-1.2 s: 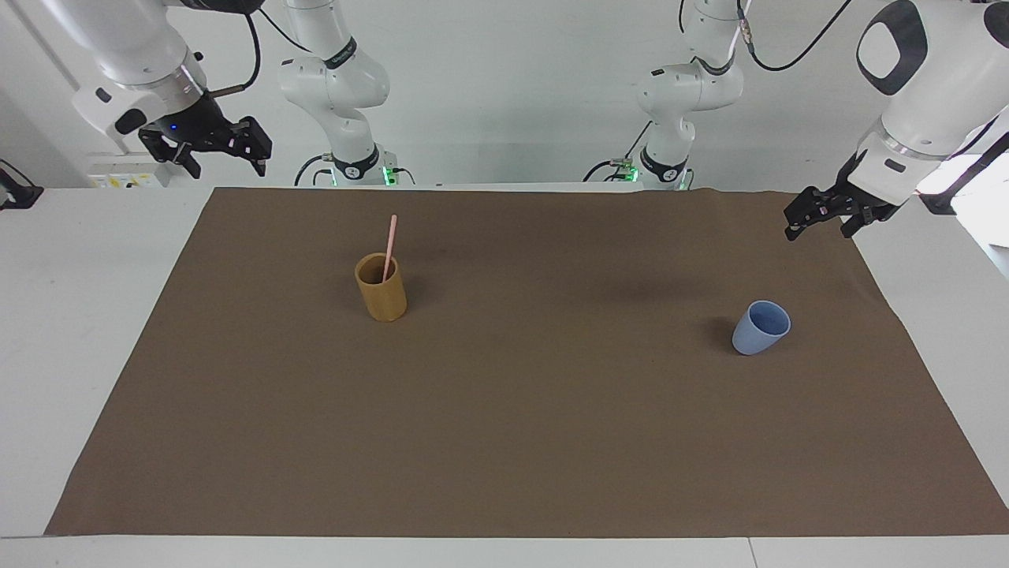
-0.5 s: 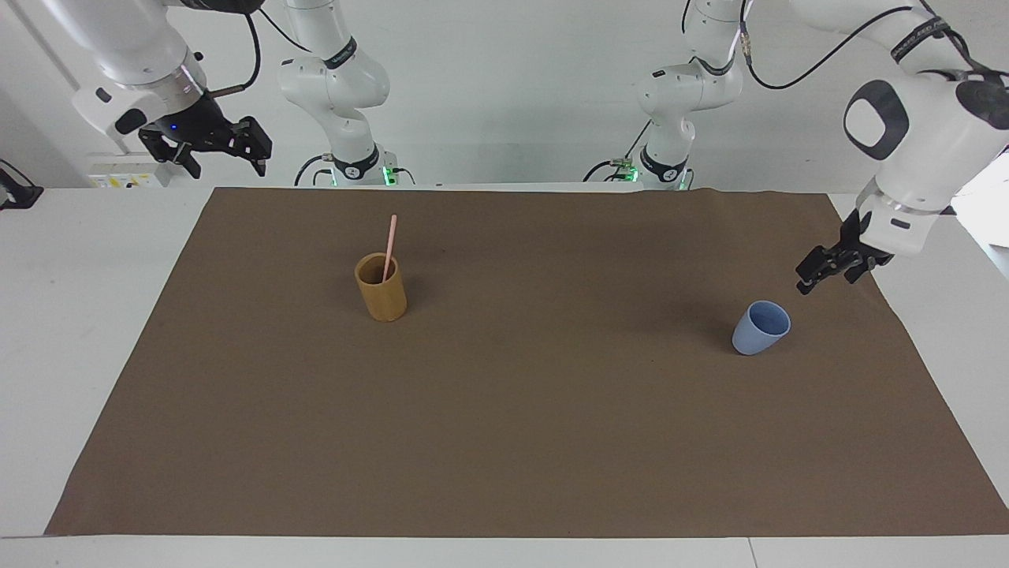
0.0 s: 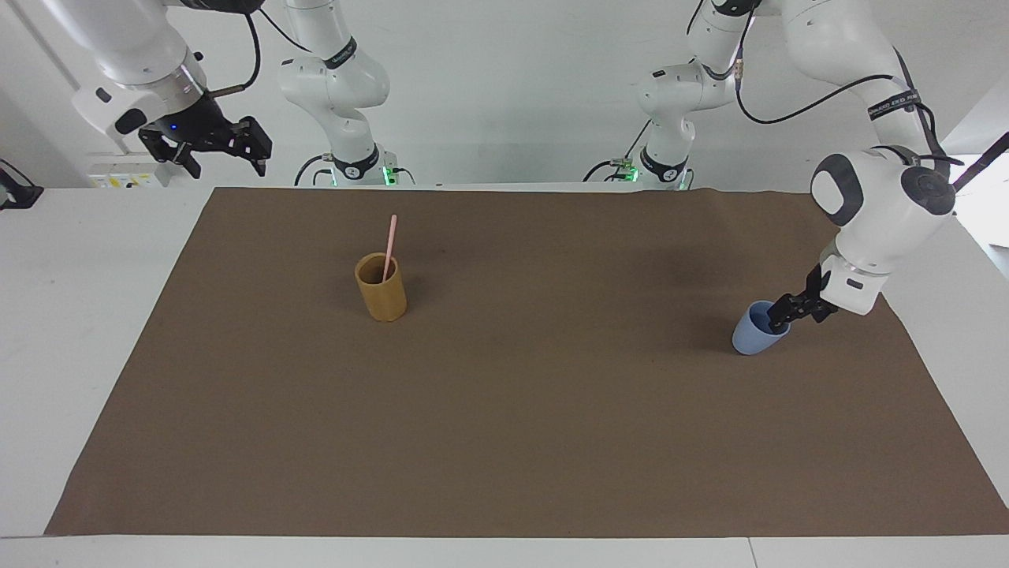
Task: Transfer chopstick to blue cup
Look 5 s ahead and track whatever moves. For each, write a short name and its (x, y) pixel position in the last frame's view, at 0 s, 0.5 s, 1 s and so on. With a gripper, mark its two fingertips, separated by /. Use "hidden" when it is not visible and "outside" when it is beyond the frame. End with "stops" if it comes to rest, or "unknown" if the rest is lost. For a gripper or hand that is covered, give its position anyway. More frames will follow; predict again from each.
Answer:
blue cup: (760, 327) (760, 327) (713, 325) (600, 319) (566, 316) stops
pink chopstick: (388, 263) (388, 263) (388, 263) (388, 263) (388, 263) (388, 263) (388, 263) (388, 263) (387, 263) (386, 262) (374, 225)
robot's left gripper: (776, 327)/(815, 317) (768, 317)/(802, 310) (759, 318)/(761, 317) (591, 301)/(593, 301) (573, 307)/(597, 300) (647, 273)/(687, 256) (783, 235)/(832, 227) (796, 248)/(846, 241) stops
robot's right gripper: (200, 174)/(261, 172) (200, 174)/(261, 172) (199, 175)/(260, 174) (206, 209)/(267, 206) (267, 220)/(319, 213) (346, 236)/(389, 241) (361, 243)/(398, 251) (381, 237)/(409, 242) (387, 236)/(400, 238) (387, 229)/(391, 230) (363, 177)/(367, 178)

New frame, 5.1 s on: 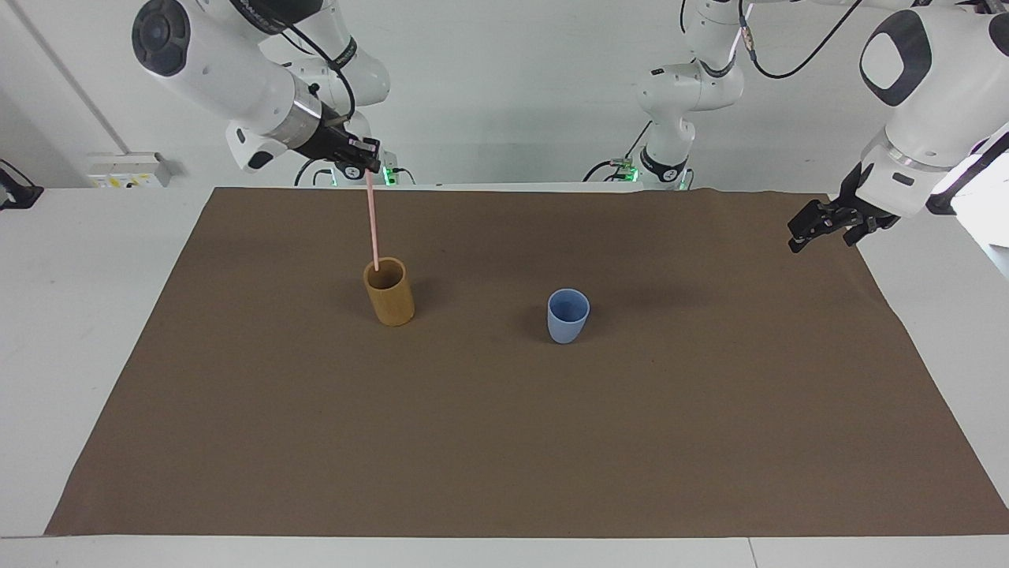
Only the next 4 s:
pink chopstick: (372, 219) (517, 241) (586, 258) (591, 259) (582, 269) (581, 290) stops
robot's right gripper: (368, 170)/(373, 171) (522, 184)/(526, 185) (610, 219)/(613, 220) (605, 232)/(608, 234) (593, 234)/(597, 237) (542, 249)/(568, 270) (338, 276)/(384, 287) (201, 178)/(264, 180) (191, 181)/(251, 183)

